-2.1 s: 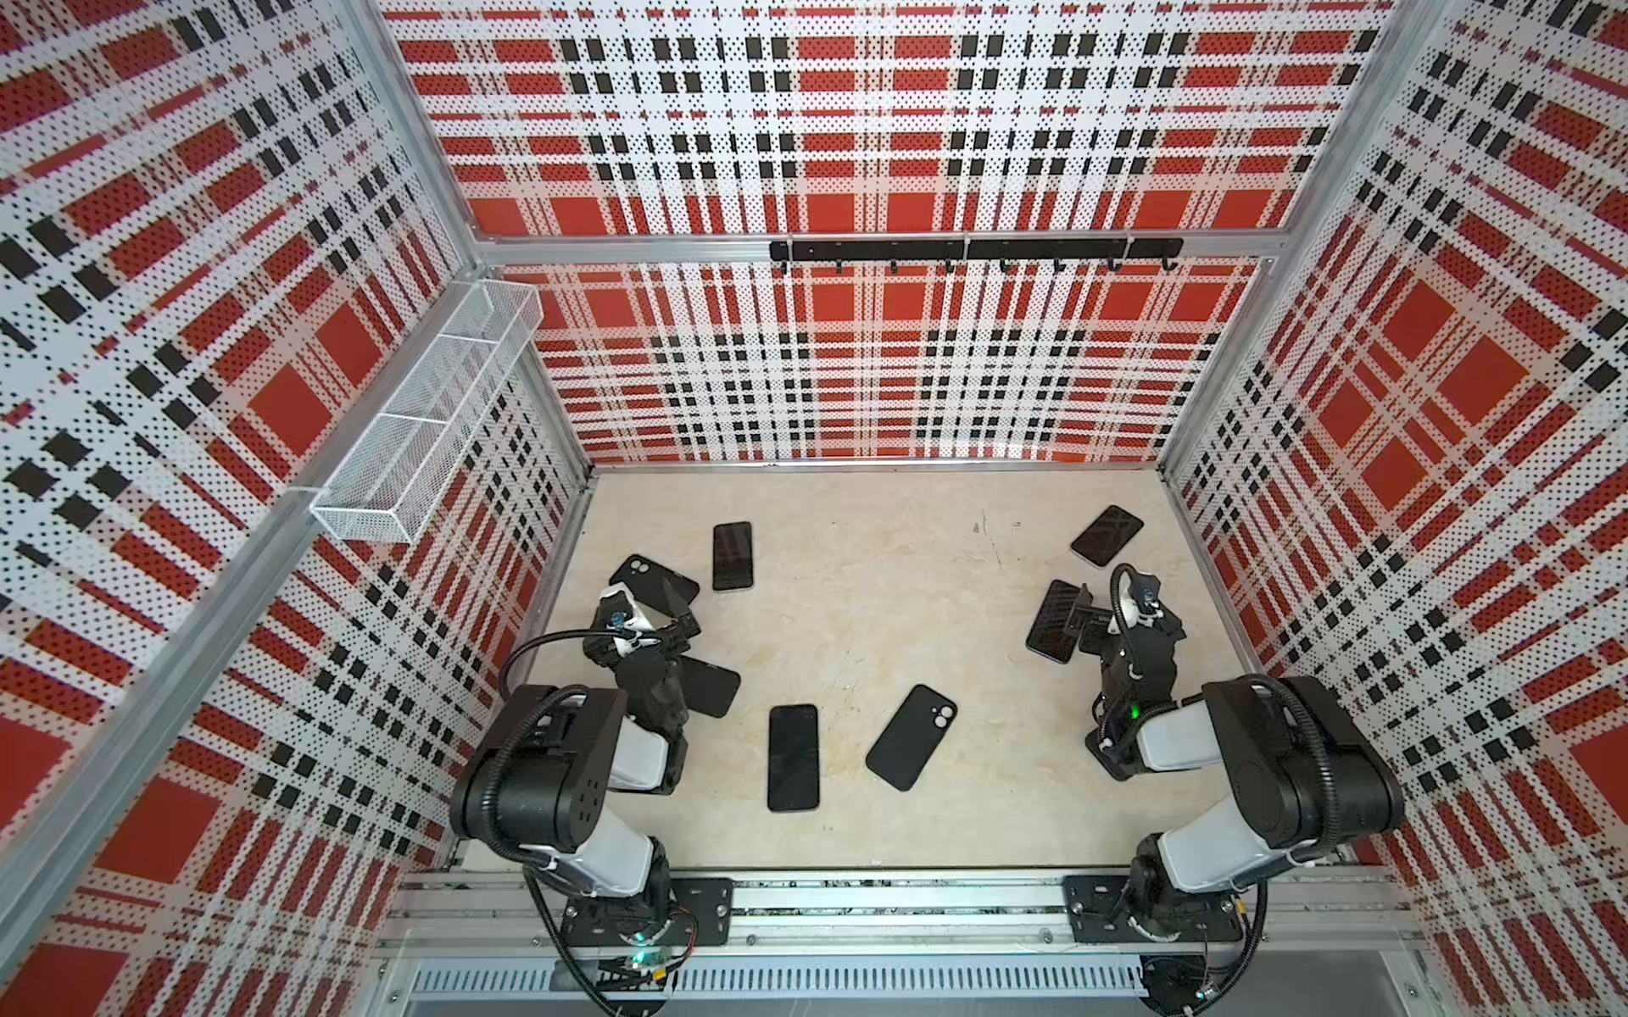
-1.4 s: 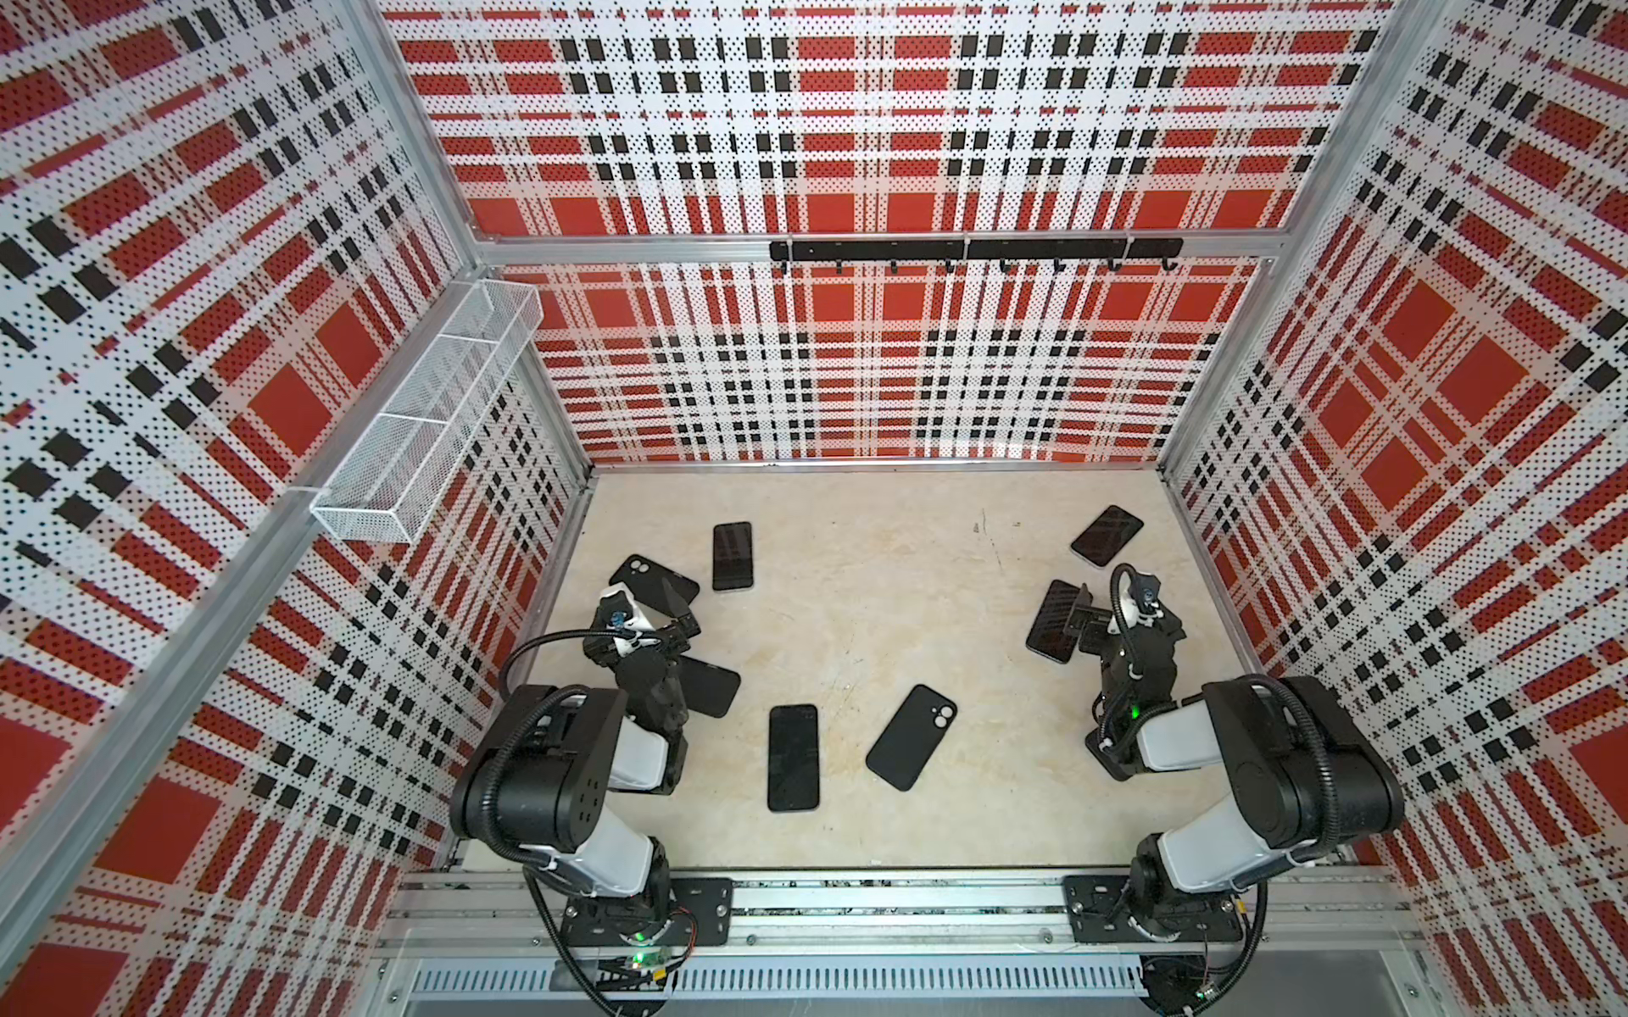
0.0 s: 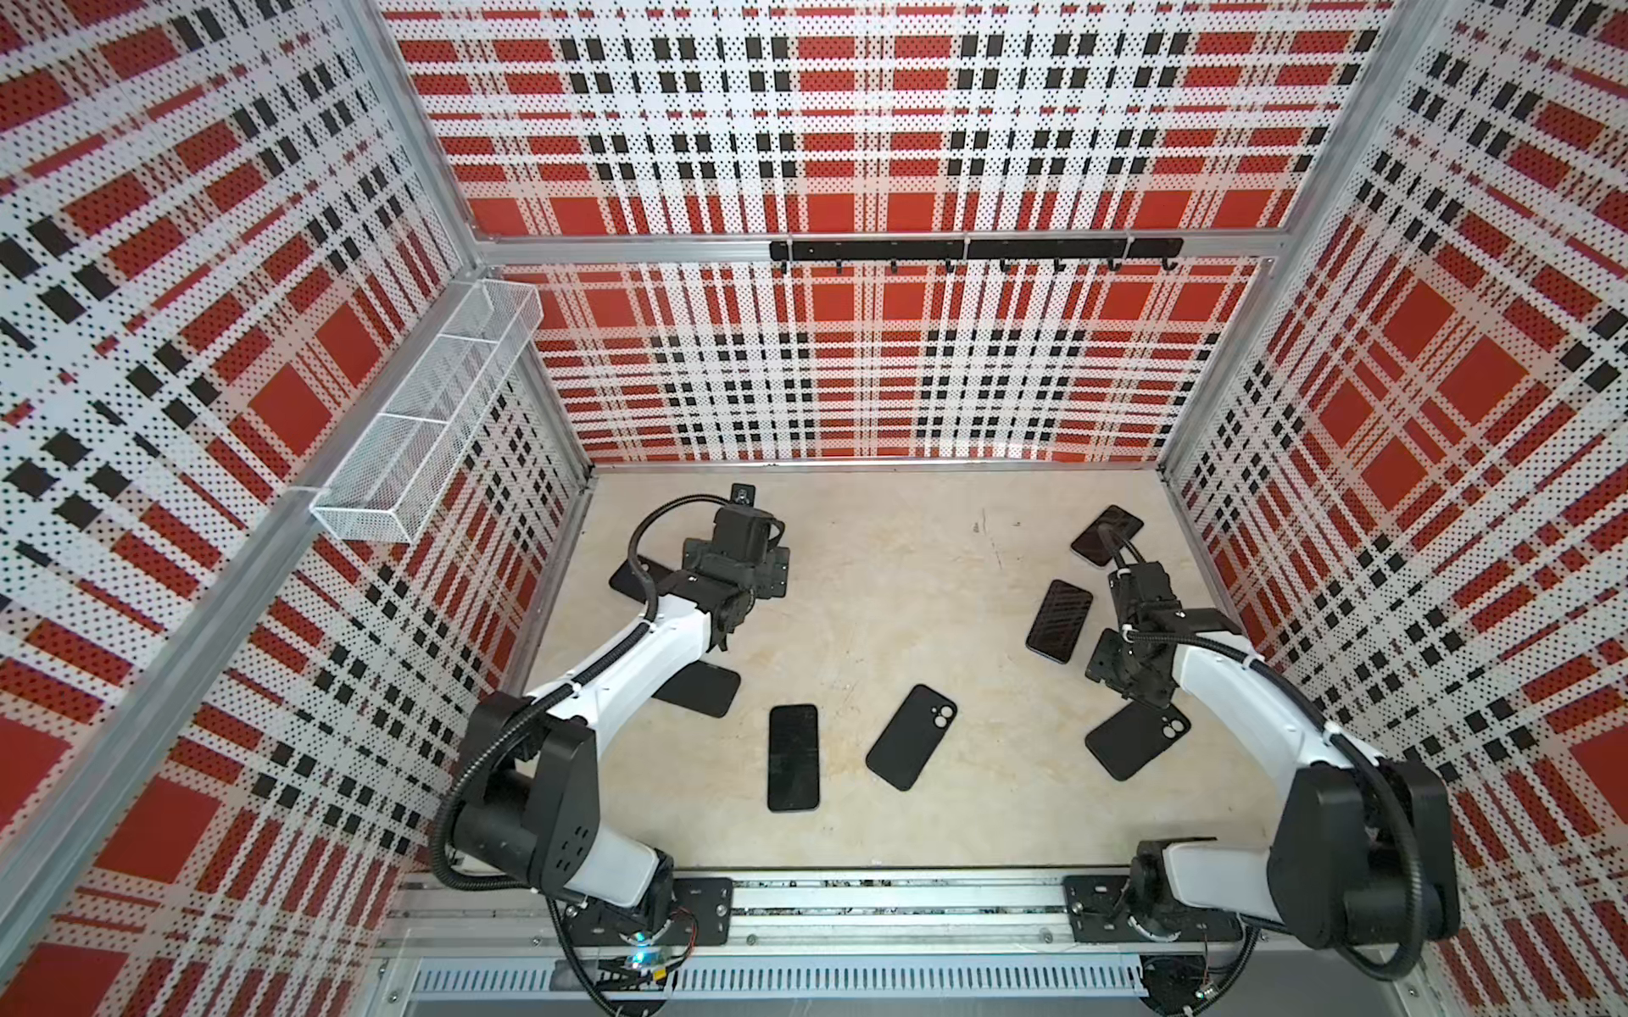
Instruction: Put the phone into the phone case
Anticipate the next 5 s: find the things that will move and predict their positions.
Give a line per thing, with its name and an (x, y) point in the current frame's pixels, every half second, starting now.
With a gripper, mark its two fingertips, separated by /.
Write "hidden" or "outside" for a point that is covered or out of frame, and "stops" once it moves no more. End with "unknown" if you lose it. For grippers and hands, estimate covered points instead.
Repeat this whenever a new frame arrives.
black phone case: (1137, 732) (1137, 732) (1142, 732) (1139, 692) (1072, 642) (961, 617) (923, 612) stops
robot's right gripper: (1103, 672)/(1139, 690) (1111, 700)/(1143, 718) (1120, 705)/(1130, 711) (1127, 675)/(1130, 677) (1032, 589)/(1034, 589) (933, 605)/(934, 603) (912, 632)/(911, 630) (914, 649)/(914, 623) (909, 622)/(923, 576) (1036, 553)/(1103, 556) (1042, 612)/(1102, 637)

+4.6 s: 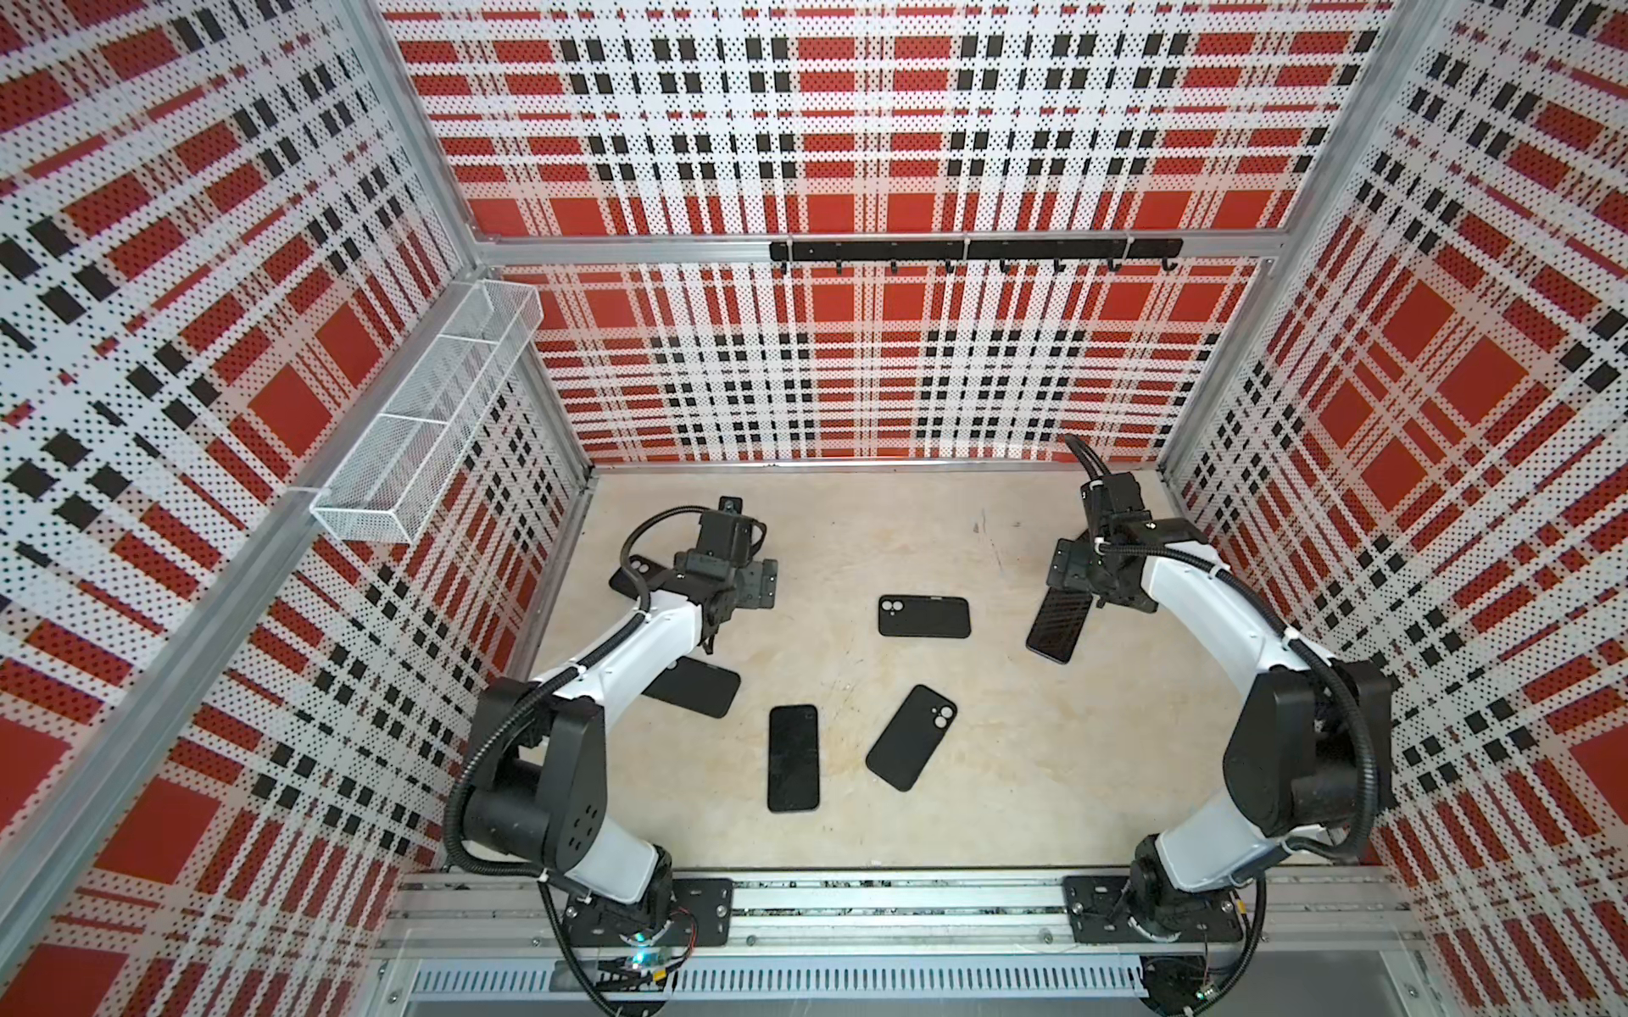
black smartphone: (1058, 620) (1058, 620) (1060, 621) (1065, 623) (1066, 623) (1027, 613) (958, 625) (927, 634) (924, 635) (921, 636) (917, 616)
robot's left gripper: (699, 570)/(760, 576) (705, 571)/(766, 577) (703, 570)/(764, 577) (702, 569)/(764, 575) (705, 569)/(766, 576) (760, 577)/(817, 574) (807, 620)/(845, 605) (840, 625)/(864, 614) (872, 633)/(885, 626) (880, 632)/(883, 630) (877, 615)/(880, 614)
robot's right gripper: (1061, 574)/(1127, 592) (1042, 616)/(1100, 642) (1037, 620)/(1091, 642) (1038, 621)/(1090, 642) (1044, 625)/(1088, 640) (1015, 624)/(1058, 625) (936, 654)/(954, 620) (930, 663)/(929, 620) (923, 666)/(918, 621) (922, 659)/(918, 613) (955, 617)/(986, 560)

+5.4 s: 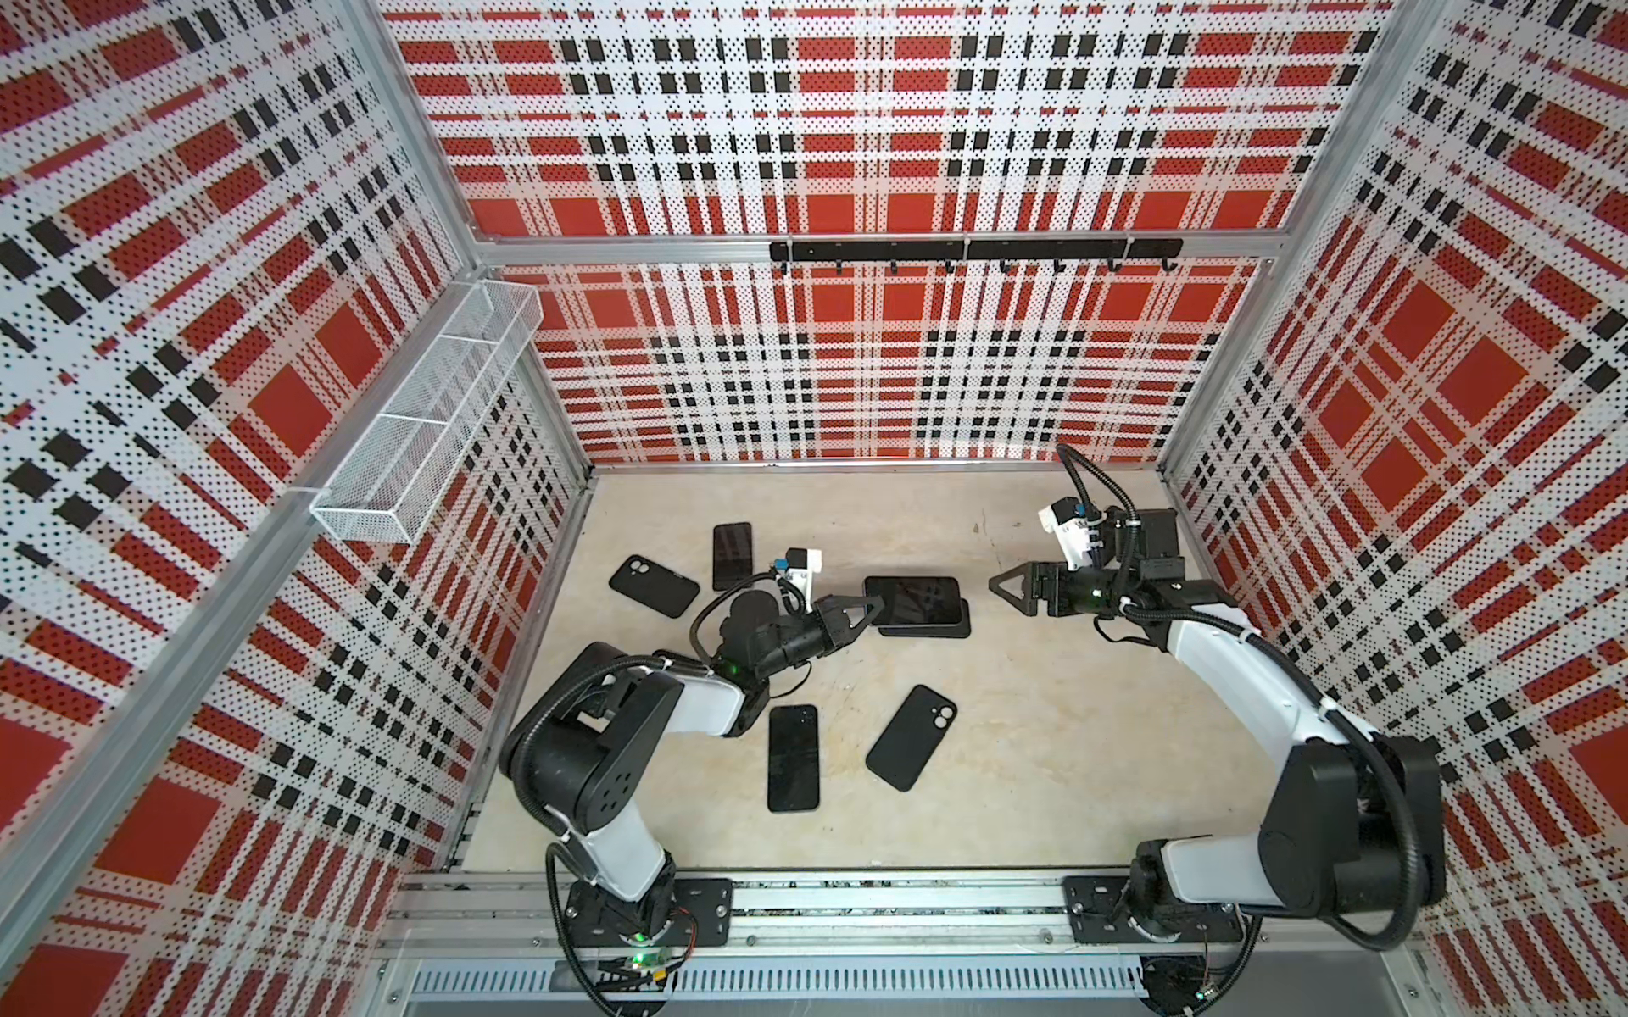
black phone case: (923, 615) (923, 615) (923, 615) (923, 615) (923, 615) (922, 616) (915, 624) (896, 653) stops
black smartphone: (913, 600) (925, 599) (931, 592) (952, 574) (974, 559) (998, 562) (1003, 582) (956, 620) (932, 636) (920, 640) (910, 642)
robot's left gripper: (878, 603)/(880, 601) (887, 603)/(887, 601) (894, 597)/(895, 595) (895, 593)/(896, 590) (854, 563)/(875, 554) (862, 607)/(885, 605) (868, 615)/(870, 615) (842, 653)/(844, 653) (834, 662)/(856, 657) stops
robot's right gripper: (992, 582)/(1025, 581) (975, 585)/(984, 593) (970, 589)/(972, 594) (967, 588)/(968, 590) (1015, 558)/(1016, 560) (1036, 568)/(1038, 570) (1044, 584)/(1046, 586) (986, 618)/(989, 620) (962, 634)/(965, 637) (947, 641)/(949, 644) (935, 647)/(937, 650)

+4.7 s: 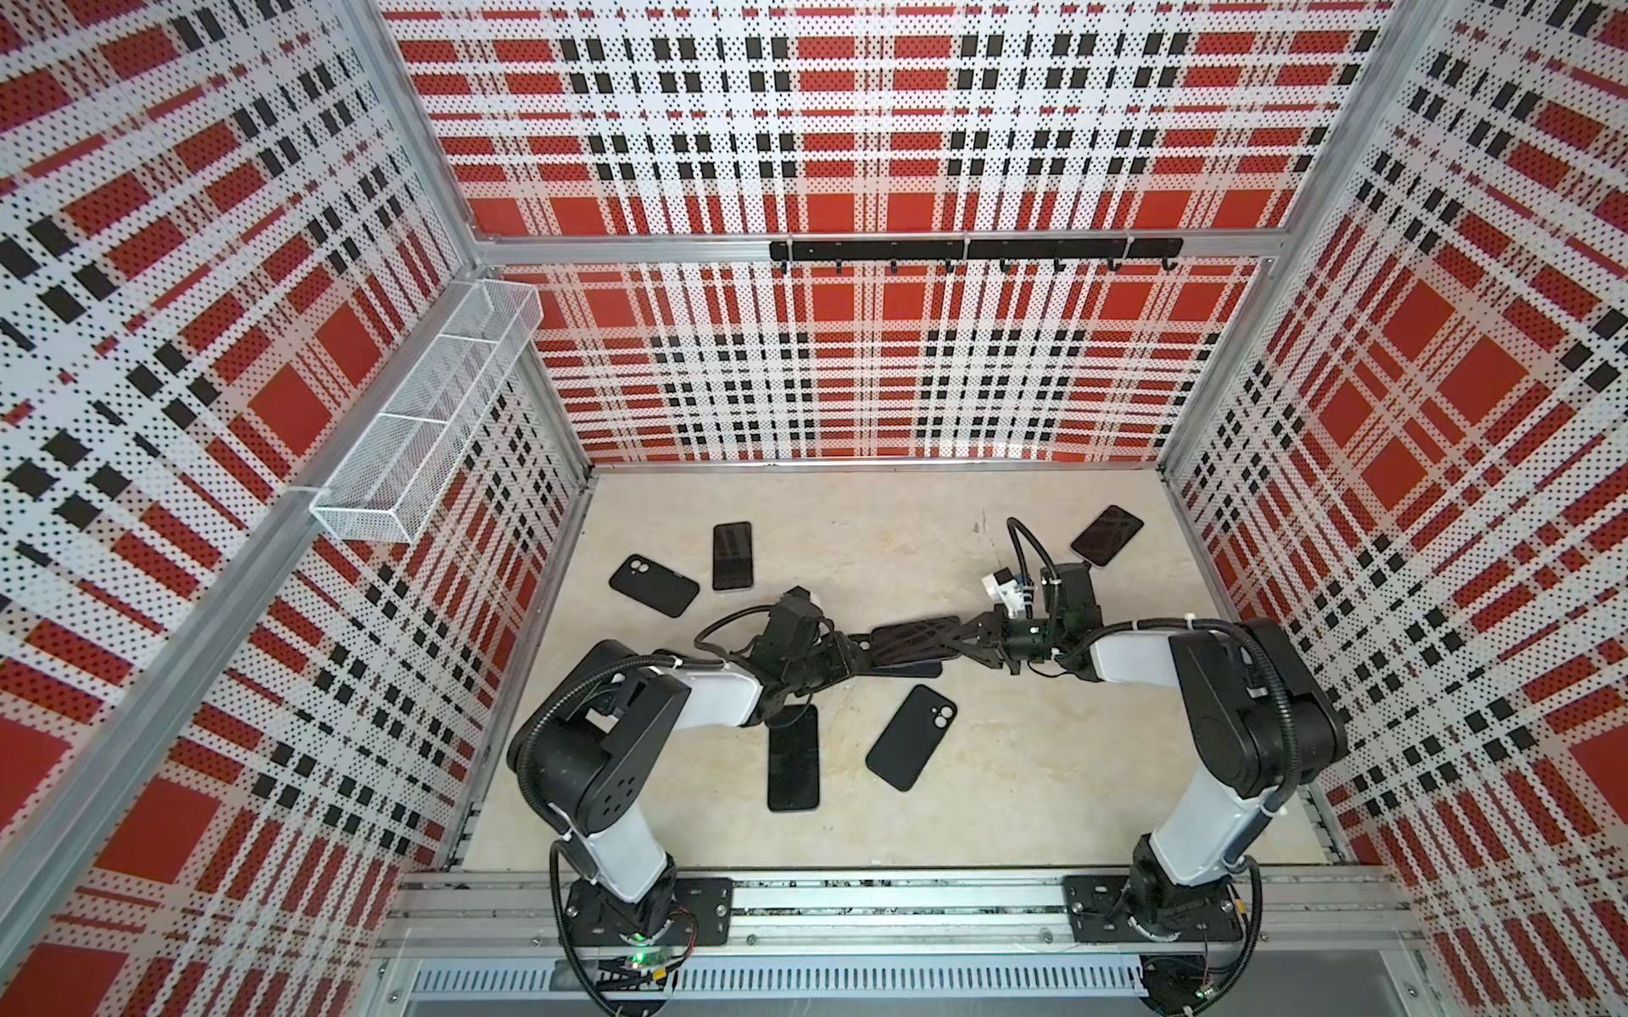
robot's right gripper: (943, 641)/(945, 644) (934, 648)/(937, 651) (925, 645)/(927, 648) (919, 640)/(923, 643) (917, 647)/(930, 656) (924, 640)/(947, 649) (933, 638)/(963, 646) (945, 625)/(976, 630) (955, 635)/(972, 637) (959, 648)/(968, 649) (960, 649)/(966, 650)

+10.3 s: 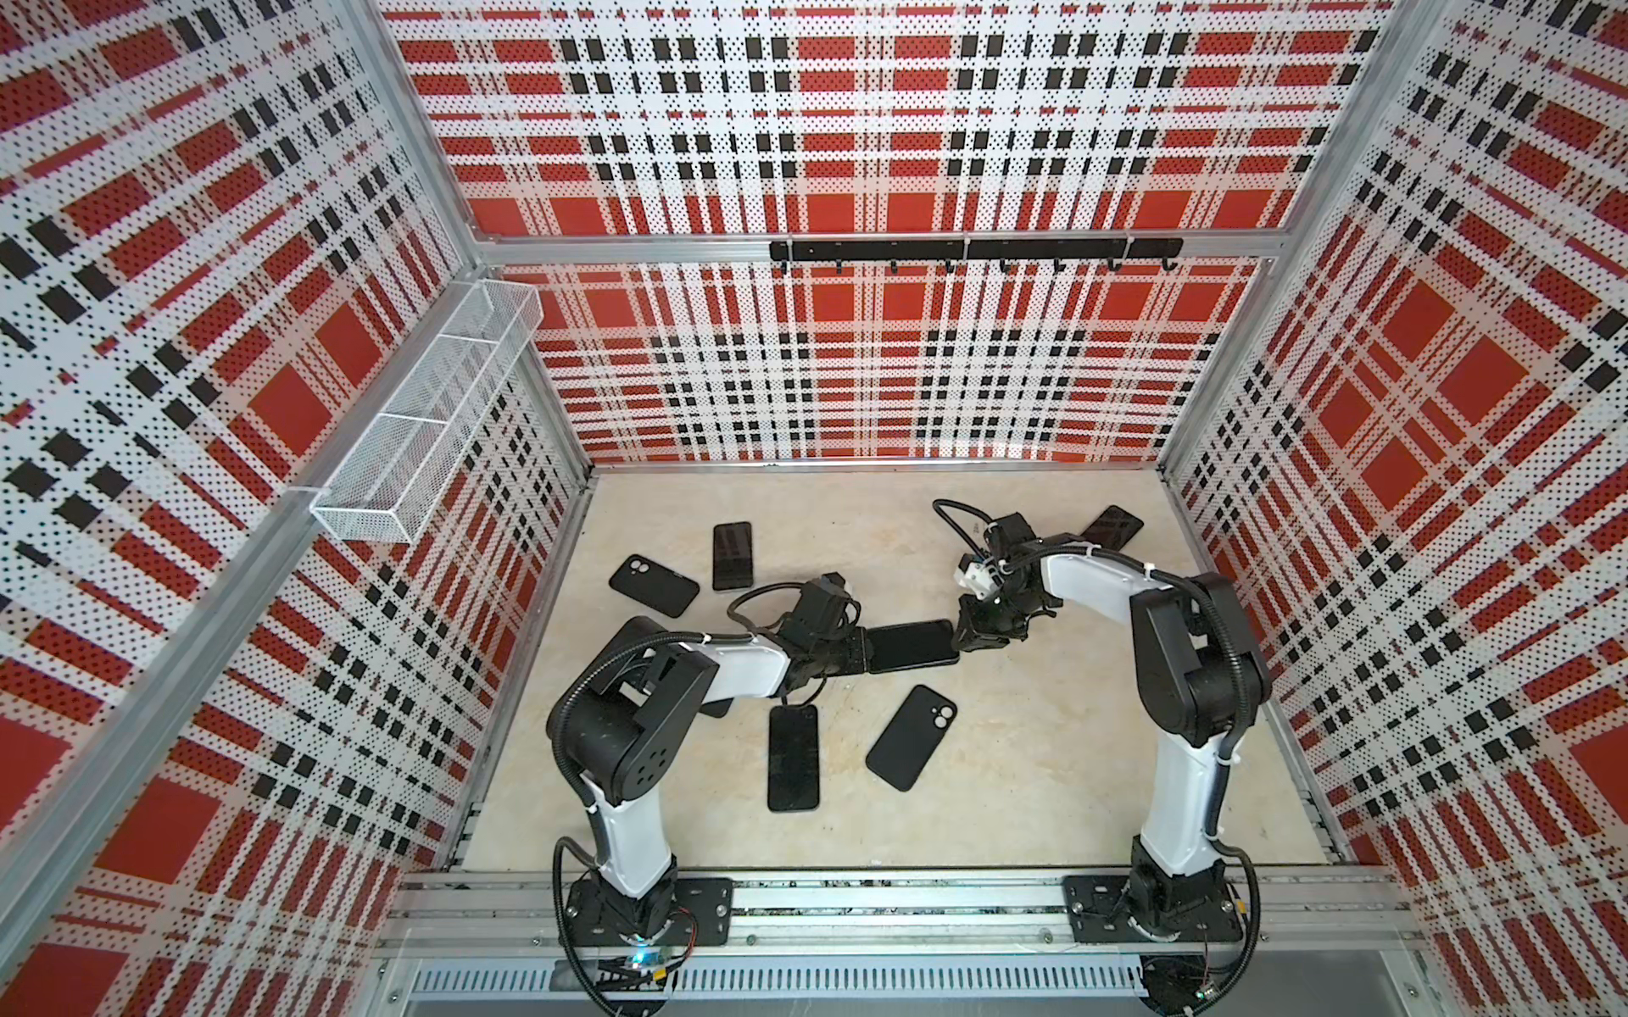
robot's left gripper: (862, 653)/(872, 652) (863, 652)/(873, 651) (863, 650)/(873, 649) (861, 646)/(872, 645) (862, 637)/(876, 635) (864, 635)/(875, 634) (864, 631)/(875, 630) (864, 628)/(875, 627) (865, 627)/(875, 627) (866, 624)/(876, 624) (827, 602)/(857, 599)
robot's right gripper: (954, 646)/(962, 646) (953, 649)/(956, 649) (952, 659)/(955, 659) (950, 648)/(962, 648) (953, 619)/(962, 618) (953, 631)/(959, 630) (951, 635)/(957, 635) (947, 632)/(963, 632) (946, 630)/(963, 629) (950, 626)/(956, 625) (935, 623)/(973, 589)

